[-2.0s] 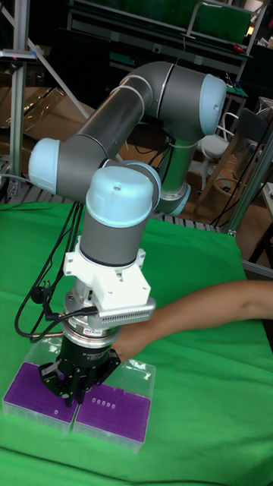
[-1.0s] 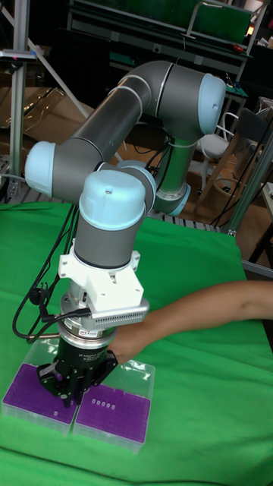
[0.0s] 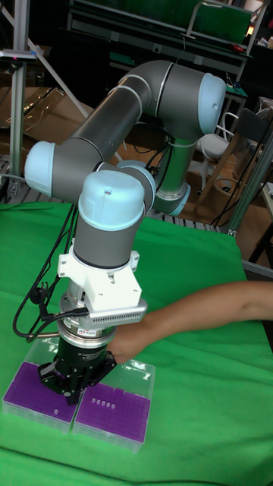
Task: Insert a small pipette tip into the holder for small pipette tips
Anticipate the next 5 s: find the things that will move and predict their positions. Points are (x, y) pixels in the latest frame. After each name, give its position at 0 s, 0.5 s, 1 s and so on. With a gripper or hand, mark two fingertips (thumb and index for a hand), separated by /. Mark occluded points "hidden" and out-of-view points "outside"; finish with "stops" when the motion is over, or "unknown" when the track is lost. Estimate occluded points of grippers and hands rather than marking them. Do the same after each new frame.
black two-finger gripper: (71, 404)/(75, 403) (77, 397)/(82, 396) (85, 389)/(90, 388) (96, 390)/(100, 390) (108, 398)/(112, 398) (120, 407)/(125, 406) (121, 407)/(126, 407) (119, 407)/(124, 407) (118, 408)/(123, 408) (116, 410)/(121, 409) (106, 408)/(113, 406)

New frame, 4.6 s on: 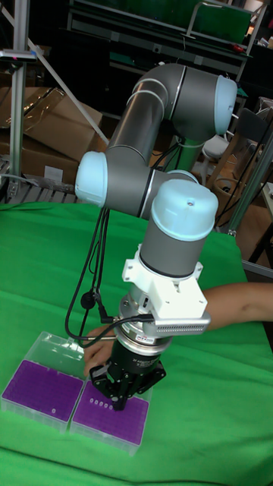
black two-finger gripper: (116, 410)/(121, 409) (103, 407)/(111, 406) (90, 405)/(102, 402) (74, 407)/(86, 404) (54, 409)/(66, 406) (52, 412)/(62, 409) (54, 414)/(62, 412) (56, 417)/(62, 415) (57, 410)/(62, 409) (72, 408)/(77, 407) (98, 409)/(103, 408)

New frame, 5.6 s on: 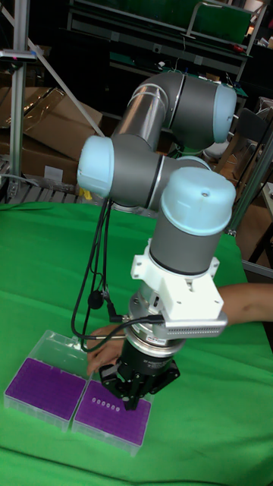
small clear pipette tip: (118, 409) (118, 411) (119, 414) (119, 415) hidden hidden hidden hidden (141, 386) (141, 384) (142, 381)
small clear pipette tip: hidden hidden (128, 415) (125, 416) (125, 416) (126, 417) (129, 412) (136, 402) (143, 391) (146, 385) (147, 381)
purple tip holder with clear lid: (48, 381) (49, 382) (50, 384) (50, 384) (51, 384) (52, 385) (55, 384) (62, 381) (68, 378) (70, 377) (70, 377)
purple tip holder with clear lid: (116, 401) (116, 404) (117, 406) (117, 407) (118, 407) (119, 407) (122, 403) (128, 393) (134, 383) (137, 378) (138, 375)
black two-finger gripper: (128, 409)/(133, 409) (129, 412)/(134, 411) (129, 415)/(134, 414) (127, 416)/(132, 416) (123, 417)/(132, 416) (120, 418)/(132, 416) (112, 408)/(124, 406) (95, 381)/(104, 380) (78, 354)/(83, 355) (64, 337)/(68, 338) (53, 327)/(57, 328)
human hand: (99, 367)/(89, 375) (99, 370)/(90, 377) (99, 373)/(91, 378) (99, 374)/(91, 379) (100, 374)/(92, 379) (101, 374)/(93, 380) (112, 372)/(103, 376) (138, 366)/(126, 366) (163, 359)/(149, 356) (171, 354)/(159, 350) (167, 350)/(159, 347)

